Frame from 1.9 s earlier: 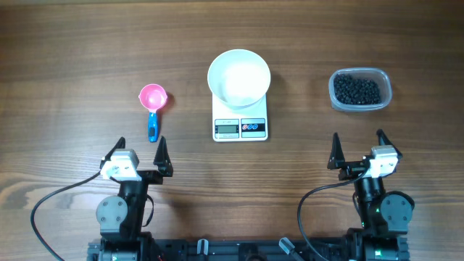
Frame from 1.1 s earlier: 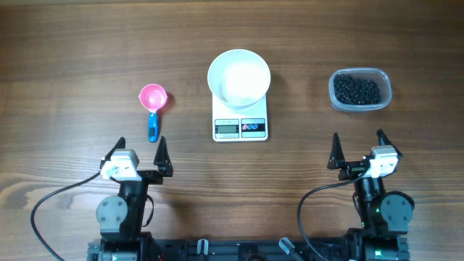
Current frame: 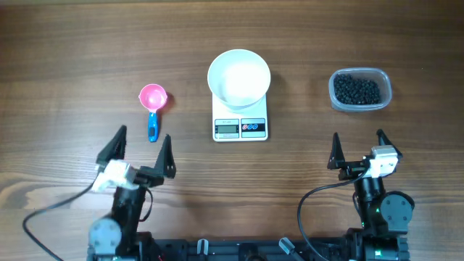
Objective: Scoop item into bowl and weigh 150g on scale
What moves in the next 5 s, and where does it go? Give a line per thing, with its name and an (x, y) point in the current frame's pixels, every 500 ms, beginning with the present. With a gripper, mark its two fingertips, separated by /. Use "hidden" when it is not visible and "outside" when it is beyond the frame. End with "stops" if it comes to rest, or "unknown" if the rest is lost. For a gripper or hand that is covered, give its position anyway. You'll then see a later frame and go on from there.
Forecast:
pink scoop with blue handle: (153, 110) (153, 110) (153, 110) (153, 110) (153, 110) (153, 110) (154, 110) (156, 108) (157, 103) (163, 95) (187, 72)
left gripper: (124, 125)/(168, 134) (151, 119)/(168, 123) (149, 112)/(160, 117) (146, 94)/(156, 102) (144, 96)/(155, 109) (153, 99)/(167, 112) (156, 105)/(170, 116) (158, 109)/(170, 117) (164, 108)/(173, 113) (173, 103)/(180, 105) (200, 82)/(206, 81)

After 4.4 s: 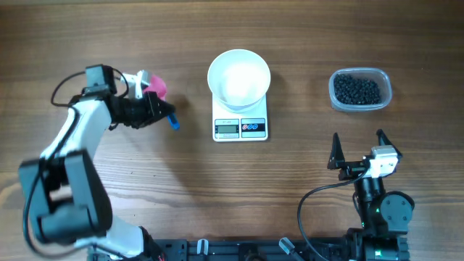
pink scoop with blue handle: (159, 99) (182, 76) (206, 53) (221, 38) (222, 35) (225, 34) (232, 34) (239, 34) (244, 34) (246, 34) (255, 29)
left gripper: (168, 107)/(175, 109) (194, 86)/(201, 86) (221, 65)/(227, 63) (238, 51)/(243, 47) (239, 48)/(245, 44) (242, 47)/(247, 43) (250, 47)/(255, 44) (257, 48)/(263, 45) (263, 49)/(269, 46) (265, 49)/(270, 46) (270, 54)/(276, 52)
right gripper: (336, 133)/(379, 130) (333, 139)/(379, 128) (331, 145)/(379, 125) (326, 125)/(371, 101) (305, 81)/(329, 66) (280, 71)/(281, 63) (273, 69)/(274, 62) (266, 67)/(267, 60) (262, 66)/(264, 59) (262, 65)/(264, 60) (273, 59)/(275, 53)

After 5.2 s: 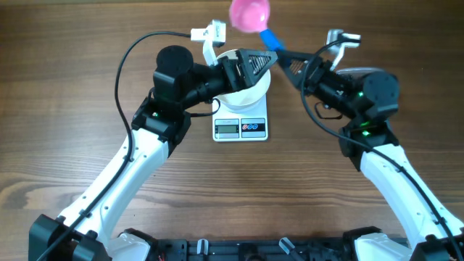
pink scoop with blue handle: (259, 28) (306, 33) (344, 49) (347, 46) (353, 33) stops
left gripper: (273, 57)/(278, 54) (253, 81)/(257, 81) (225, 98)/(227, 104) (240, 119)/(243, 124) (241, 125)/(244, 128) (246, 125)/(249, 129) (251, 126)/(254, 129) stops
right gripper: (277, 56)/(279, 51) (315, 56)/(319, 52) (346, 67)/(351, 63) (348, 64)/(353, 60) (353, 52)/(359, 49) stops

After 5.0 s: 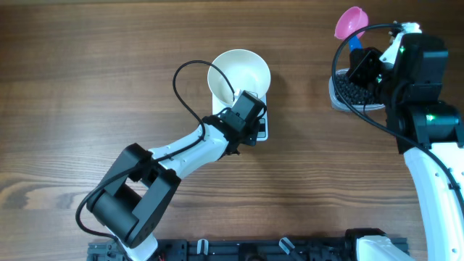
pink scoop with blue handle: (353, 35) (352, 36) (350, 41) (348, 46) (346, 50) (352, 46) (364, 38) (364, 38) (365, 33) (357, 30) (355, 31)
left gripper: (254, 126)/(257, 129) (254, 126)/(257, 129) (234, 125)/(237, 128) (213, 123)/(218, 127) (200, 123)/(206, 127) (208, 124)/(215, 129) stops
right gripper: (353, 53)/(359, 50) (352, 54)/(358, 51) (351, 59)/(356, 56) (349, 63)/(355, 60) (348, 67)/(353, 63) (352, 63)/(358, 60) (361, 56)/(367, 54) (361, 55)/(366, 52) (361, 50)/(367, 48) (355, 48)/(361, 46) (354, 49)/(360, 46)

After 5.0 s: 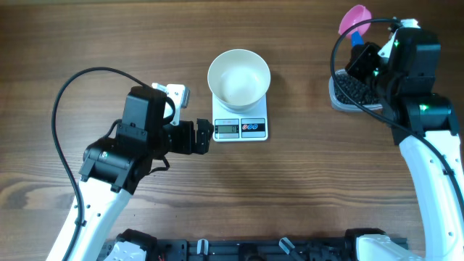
pink scoop with blue handle: (355, 31) (352, 36) (349, 49) (349, 49) (349, 49) (349, 49) (349, 48) (349, 48) (366, 60) (380, 75) (381, 84)
left gripper: (207, 123)/(214, 128) (207, 123)/(214, 128) (224, 120)/(231, 128) (227, 112)/(235, 117) (230, 104)/(240, 107) (233, 99)/(244, 99) (238, 103)/(250, 104) stops
right gripper: (354, 49)/(360, 46) (352, 53)/(357, 50) (349, 65)/(355, 62) (349, 65)/(354, 62) (349, 65)/(354, 62) (349, 65)/(354, 62) (349, 64)/(354, 62) (349, 64)/(354, 61) (365, 76)/(370, 73) (375, 89)/(381, 86) (375, 95)/(380, 92)

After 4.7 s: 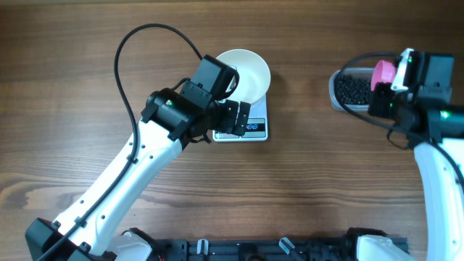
pink scoop with blue handle: (383, 80) (379, 87) (369, 89) (364, 90) stops
right gripper: (376, 92)/(381, 90) (375, 97)/(380, 94) (369, 99)/(373, 95) (367, 101)/(370, 97) (367, 103)/(371, 98) (365, 103)/(369, 99) (363, 104)/(367, 99) (364, 104)/(368, 99) (365, 104)/(369, 99) stops

